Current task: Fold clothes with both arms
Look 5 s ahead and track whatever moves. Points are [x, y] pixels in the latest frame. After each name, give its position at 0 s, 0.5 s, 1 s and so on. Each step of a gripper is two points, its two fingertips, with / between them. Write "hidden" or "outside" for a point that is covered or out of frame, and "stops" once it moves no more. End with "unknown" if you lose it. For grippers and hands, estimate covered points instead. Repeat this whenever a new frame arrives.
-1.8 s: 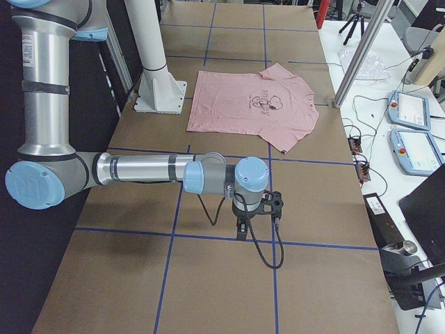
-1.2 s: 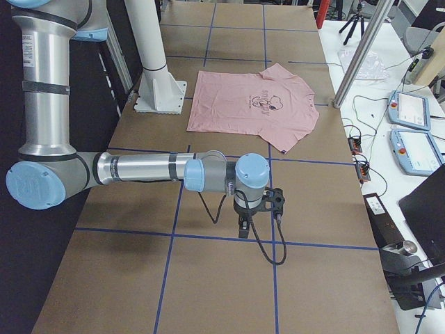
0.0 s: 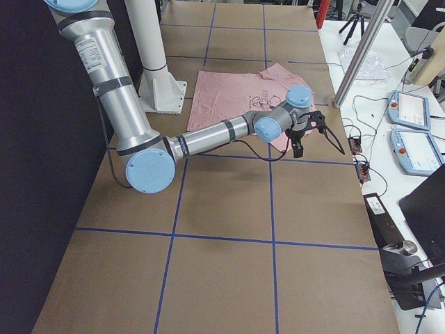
robot's left gripper: outside/[269, 5] [280, 15]/[276, 20] [281, 19]/[278, 25] [282, 19]/[279, 25] [282, 19]/[279, 25] [282, 19]/[279, 25] [282, 19]/[279, 24] [281, 18]/[279, 24] [281, 18]/[279, 24] [282, 18]/[279, 24] [281, 24]/[280, 29]
robot's right gripper: [290, 139]/[296, 156] [289, 136]/[293, 151] [283, 141]/[287, 155] [281, 144]/[285, 158] [282, 145]/[286, 157] [284, 147]/[286, 153] [287, 140]/[287, 140] [289, 118]/[289, 118] [295, 107]/[295, 107] [294, 104]/[296, 110] [285, 94]/[286, 108]

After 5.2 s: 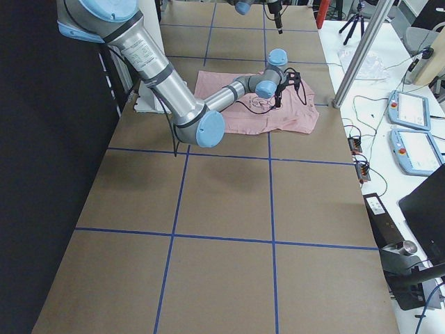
robot's left gripper: [279, 30]/[280, 36] [278, 49]/[280, 56] [277, 59]/[279, 66] [276, 61]/[278, 68] [276, 63]/[277, 69] [275, 64]/[277, 69] [276, 67]/[276, 67] [276, 66]/[276, 67] [284, 77]/[284, 77] [283, 86]/[284, 86] [278, 82]/[282, 87]
robot's right gripper: [278, 93]/[277, 107] [272, 98]/[270, 111] [270, 99]/[270, 113] [270, 99]/[270, 113] [270, 99]/[269, 113] [270, 99]/[270, 113] [270, 99]/[269, 112] [270, 99]/[269, 113] [269, 101]/[269, 114] [269, 102]/[269, 115] [265, 103]/[264, 116]

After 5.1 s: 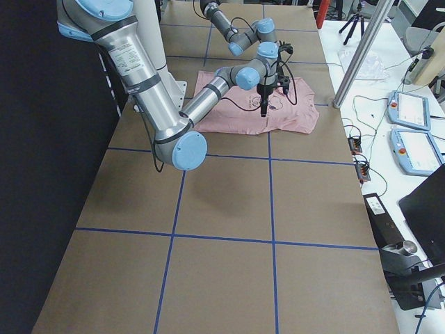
robot's left gripper: [276, 81]/[280, 86] [255, 69]/[258, 74] [235, 62]/[237, 68] [233, 60]/[234, 66] [232, 60]/[234, 67] [232, 61]/[234, 67] [232, 61]/[234, 68] [232, 62]/[233, 68] [222, 61]/[224, 67] [206, 65]/[208, 72] [202, 67]/[205, 75]
robot's right gripper: [263, 103]/[263, 116] [239, 103]/[237, 116] [212, 111]/[208, 125] [197, 119]/[193, 132] [195, 120]/[191, 133] [194, 122]/[190, 134] [193, 127]/[191, 132] [193, 127]/[193, 127] [194, 122]/[194, 123] stops

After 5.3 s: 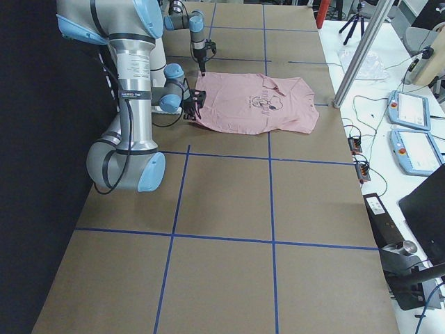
pink T-shirt: [254, 104] [254, 104] [254, 104] [254, 104] [253, 103] [253, 102] [246, 102] [239, 102] [238, 103] [245, 103] [252, 102]
robot's left gripper: [200, 69]/[202, 77] [199, 70]/[201, 77] [199, 70]/[201, 77] [200, 72]/[200, 76] [200, 74]/[200, 74] [197, 67]/[197, 67] [186, 56]/[186, 57] [180, 54]/[180, 54] [203, 56]/[203, 56] [228, 58]/[228, 58] [252, 59]/[252, 60]
robot's right gripper: [194, 120]/[194, 120] [194, 120]/[194, 120] [194, 120]/[194, 121] [194, 121]/[194, 121] [194, 121]/[194, 121] [191, 117]/[191, 117] [174, 110]/[174, 110] [169, 106]/[169, 106] [202, 104]/[202, 104] [241, 108]/[241, 109] [270, 111]/[270, 112]

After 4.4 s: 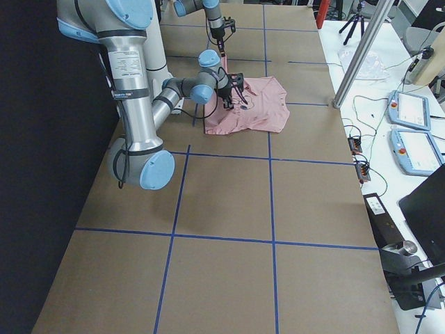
pink T-shirt: [243, 103] [250, 102] [255, 102] [258, 102] stops
robot's left gripper: [222, 57]/[222, 57] [245, 59]/[245, 59] [267, 64]/[267, 64] [271, 66]/[271, 66] [273, 65]/[273, 66] [273, 66]/[273, 66] [270, 61]/[272, 68] [266, 59]/[269, 65] stops
robot's right gripper: [231, 107]/[231, 108] [265, 110]/[265, 110] [280, 119]/[280, 120] [288, 122]/[288, 123] [289, 120]/[289, 120] [288, 119]/[288, 120] [280, 113]/[279, 123] [258, 116]/[255, 130] [245, 119]/[241, 133] [239, 121]/[236, 135] [237, 121]/[234, 134]

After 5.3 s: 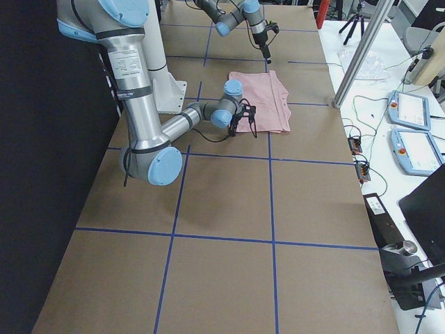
pink T-shirt: [259, 102] [259, 102] [245, 109] [230, 116] [216, 119] stops
robot's left gripper: [265, 59]/[268, 65] [265, 59]/[268, 65] [263, 58]/[267, 63] [259, 59]/[262, 65] [254, 61]/[256, 67] [226, 70]/[231, 77] [213, 75]/[218, 84] [212, 78]/[217, 86] [213, 79]/[218, 87] [215, 80]/[219, 89] [216, 83]/[220, 90]
robot's right gripper: [236, 125]/[233, 135] [234, 129]/[234, 130] [220, 130]/[220, 131] [184, 130]/[184, 130] [168, 123]/[167, 127] [202, 102]/[197, 117] [220, 93]/[215, 108] stops

